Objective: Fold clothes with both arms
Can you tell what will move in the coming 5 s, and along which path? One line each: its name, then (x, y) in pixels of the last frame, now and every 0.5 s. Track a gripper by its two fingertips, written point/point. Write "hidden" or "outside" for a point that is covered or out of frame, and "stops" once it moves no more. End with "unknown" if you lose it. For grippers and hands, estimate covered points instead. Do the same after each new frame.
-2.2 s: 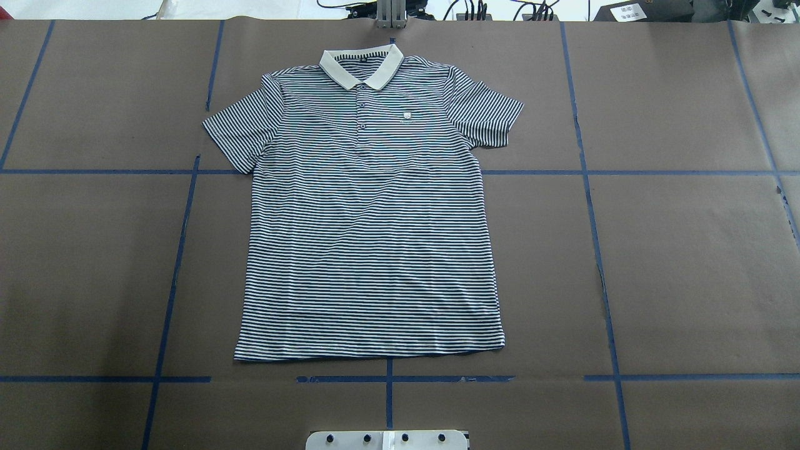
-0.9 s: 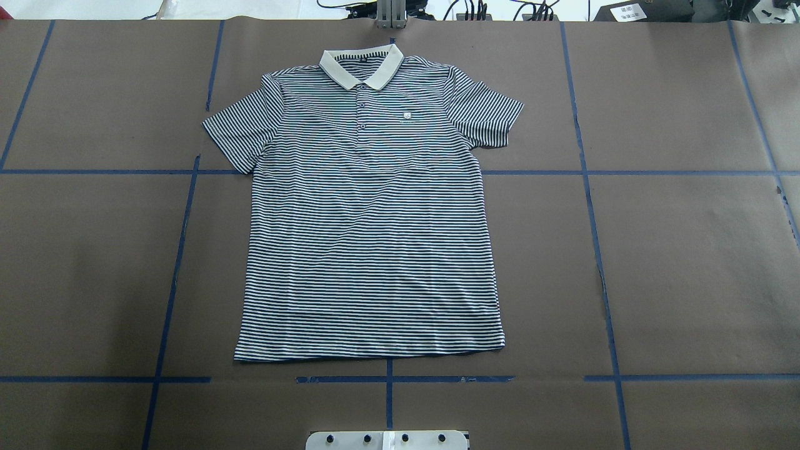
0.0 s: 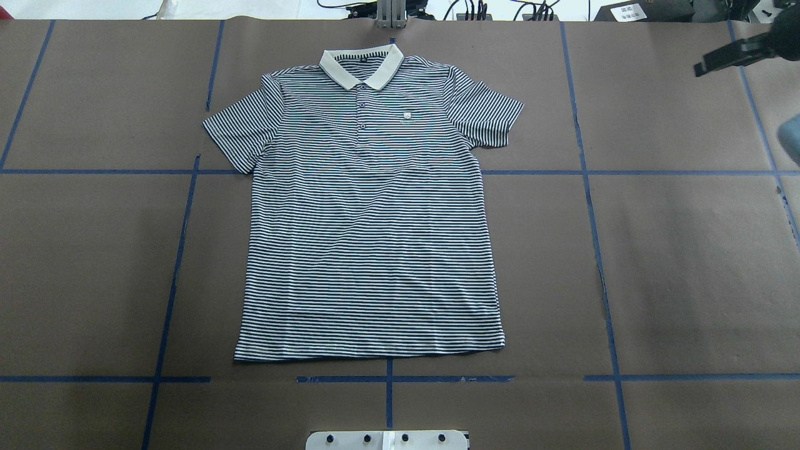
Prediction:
robot's right gripper: (693, 71)/(737, 61) (556, 52)/(588, 53) (511, 87)/(533, 88) (499, 94)/(519, 95) (505, 97)/(525, 98) (507, 99)/(527, 101) (510, 102)/(523, 103) (512, 101)/(512, 101) (468, 90)/(468, 90) (410, 97)/(411, 98) (400, 105)/(401, 105)

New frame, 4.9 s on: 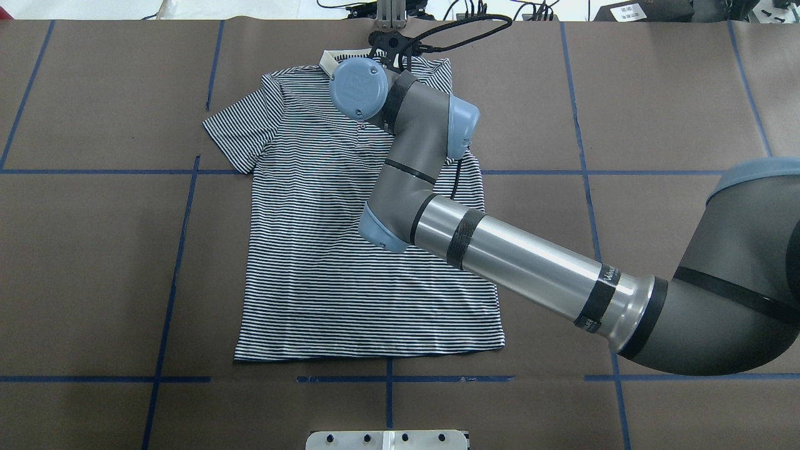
robot's left gripper: outside outside outside (1, 59)/(39, 80) (121, 81)/(158, 82) (198, 100)/(224, 97) (204, 109)/(227, 108) (200, 110)/(223, 110) stops
robot's right gripper: (402, 105)/(402, 105) (391, 101)/(393, 101) (373, 77)/(410, 83) (432, 36)/(479, 35) (548, 23)/(593, 15) (574, 28)/(618, 19) stops

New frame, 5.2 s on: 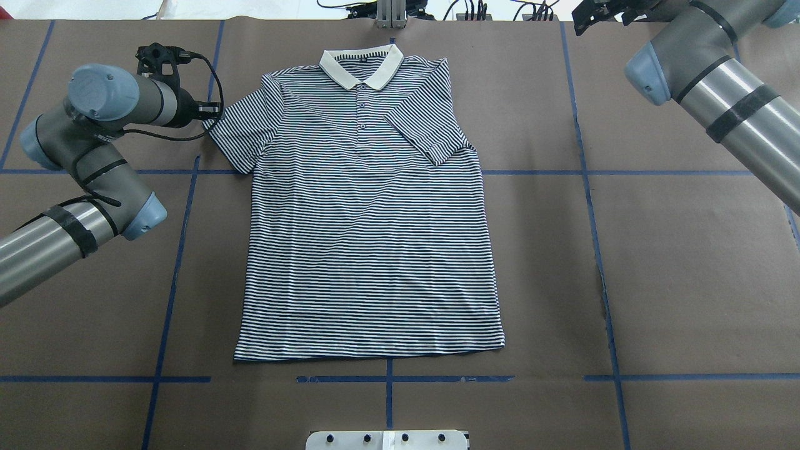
robot's left gripper: (201, 115)/(223, 116) (204, 118)/(224, 119) (216, 119)/(216, 119) (227, 109)/(228, 109) (285, 109)/(286, 109) (316, 119)/(317, 119) (298, 120)/(327, 120) (267, 137)/(313, 139) (252, 207)/(298, 207) (251, 286)/(296, 281) (233, 324)/(267, 320)
robot's right gripper: (578, 32)/(621, 23) (580, 35)/(624, 25) (581, 35)/(624, 26) (580, 35)/(624, 26) (579, 35)/(623, 26) (579, 36)/(622, 27) (560, 40)/(605, 36) (517, 105)/(563, 110) (501, 234)/(551, 241) (480, 299)/(531, 307) (479, 307)/(530, 315)

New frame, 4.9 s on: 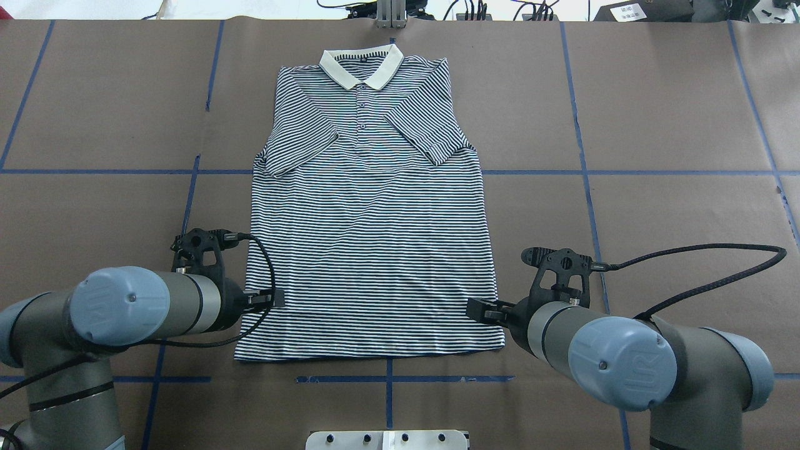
robot's left gripper: (235, 316)/(270, 312) (234, 341)/(268, 338) (235, 346)/(263, 342) (237, 348)/(262, 345) (242, 347)/(258, 345) (245, 347)/(255, 346) (253, 346)/(253, 346) stops
robot's right gripper: (478, 306)/(529, 315) (479, 307)/(530, 316) (480, 307)/(530, 316) (480, 308)/(530, 316) (480, 308)/(530, 316) (480, 308)/(531, 316) (482, 313)/(528, 321) (482, 323)/(514, 329) (481, 327)/(512, 332) stops

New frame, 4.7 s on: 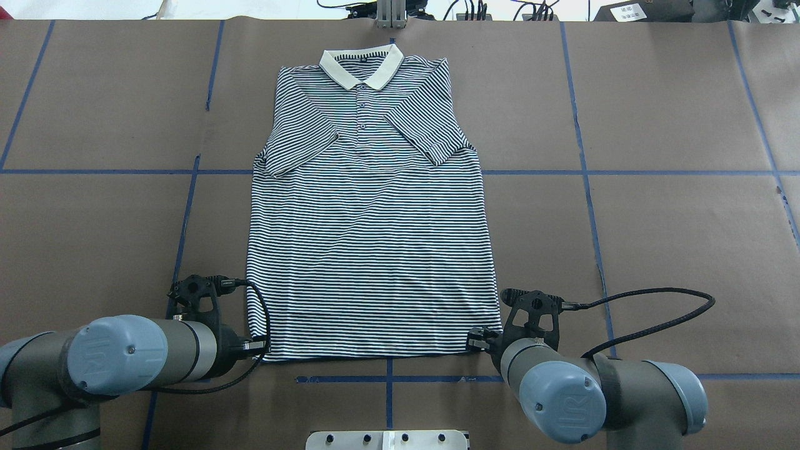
striped polo shirt: (369, 214) (369, 214) (369, 214) (378, 237) (395, 268) (395, 245) (392, 221) (389, 217) (383, 212) stops
robot's left gripper: (259, 346)/(259, 346) (258, 346)/(259, 346) (259, 346)/(260, 346) (253, 361)/(254, 361) (244, 368)/(245, 368) (243, 302)/(244, 302) (247, 219)/(248, 219) (257, 173)/(258, 173) (254, 160)/(255, 160) (252, 166)/(254, 165) (241, 166)/(265, 166)
robot's right gripper: (483, 331)/(508, 336) (485, 332)/(507, 336) (496, 331)/(497, 331) (532, 323)/(533, 324) (594, 337)/(595, 337) (535, 252)/(537, 252) (515, 162)/(516, 162) (479, 126)/(480, 126) (475, 121)/(476, 121) (481, 126)/(482, 127) (470, 122)/(495, 126)

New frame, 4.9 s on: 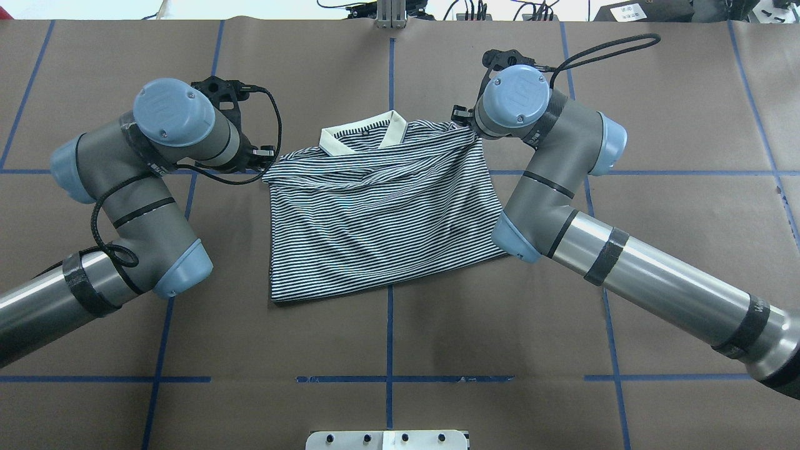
striped polo shirt: (381, 209) (381, 209) (381, 209) (381, 209) (381, 209) (381, 209) (382, 206) (360, 195) (327, 173) (306, 154) (304, 154)
robot's left gripper: (245, 167)/(260, 166) (227, 176)/(273, 178) (241, 252)/(287, 251) (264, 290)/(287, 287) (267, 292)/(288, 290) (276, 292)/(284, 291) (274, 281)/(275, 281) (228, 212)/(229, 212) (203, 121)/(204, 121) (203, 74)/(211, 74) (157, 57)/(193, 66)
robot's right gripper: (472, 125)/(491, 129) (482, 111)/(525, 113) (495, 112)/(537, 112) (496, 113)/(538, 113) (496, 113)/(538, 113) (497, 113)/(539, 113) (497, 113)/(538, 114) (497, 114)/(539, 114) (498, 114)/(540, 115) (497, 115)/(539, 117) (450, 108)/(489, 118)

